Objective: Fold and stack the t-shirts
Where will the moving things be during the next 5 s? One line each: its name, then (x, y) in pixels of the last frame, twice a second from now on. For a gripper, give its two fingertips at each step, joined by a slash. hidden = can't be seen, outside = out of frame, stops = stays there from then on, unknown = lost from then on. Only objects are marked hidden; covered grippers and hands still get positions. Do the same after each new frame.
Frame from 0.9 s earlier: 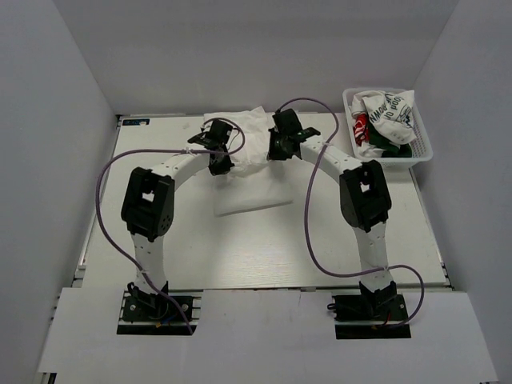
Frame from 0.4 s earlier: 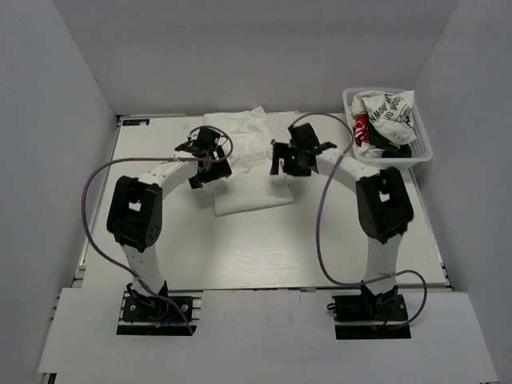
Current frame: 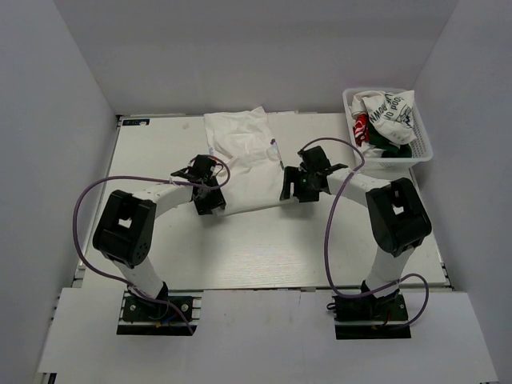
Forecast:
white t-shirt with cartoon print: (247, 163) (247, 163) (256, 179) (260, 174) (258, 157) (253, 146) (250, 143) (248, 140) (248, 140) (246, 140) (226, 142)
robot's left gripper: (212, 212)/(224, 207) (222, 209)/(222, 209) (227, 211)/(227, 211) (229, 173)/(229, 173) (218, 140)/(218, 140) (215, 122)/(215, 122) (207, 113)/(227, 106) (227, 144)/(245, 138) (215, 143)/(234, 136) (210, 141)/(227, 136) (200, 146)/(200, 146)
robot's right gripper: (281, 198)/(299, 200) (287, 199)/(287, 199) (300, 200)/(300, 200) (296, 162)/(296, 162) (288, 127)/(288, 127) (276, 111)/(276, 111) (265, 108)/(282, 107) (255, 139)/(269, 142) (262, 145)/(277, 147) (270, 147)/(286, 146) (279, 150)/(297, 148)

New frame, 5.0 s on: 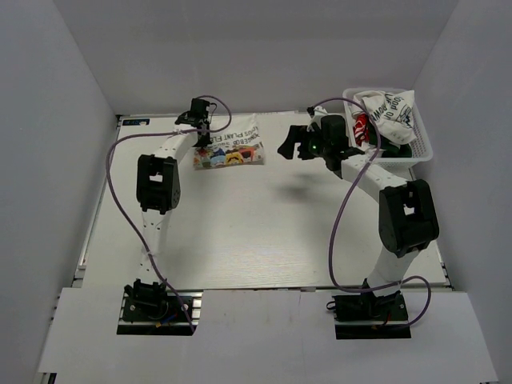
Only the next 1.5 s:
white t-shirt with cartoon print: (229, 142) (160, 142) (153, 140) (153, 140)
robot's left gripper: (200, 146)/(200, 146) (129, 141)/(129, 141) (104, 130)/(126, 133) (133, 140)/(158, 131)
robot's right gripper: (279, 150)/(297, 148) (282, 155)/(301, 152) (280, 158)/(299, 157) (288, 173)/(307, 174)

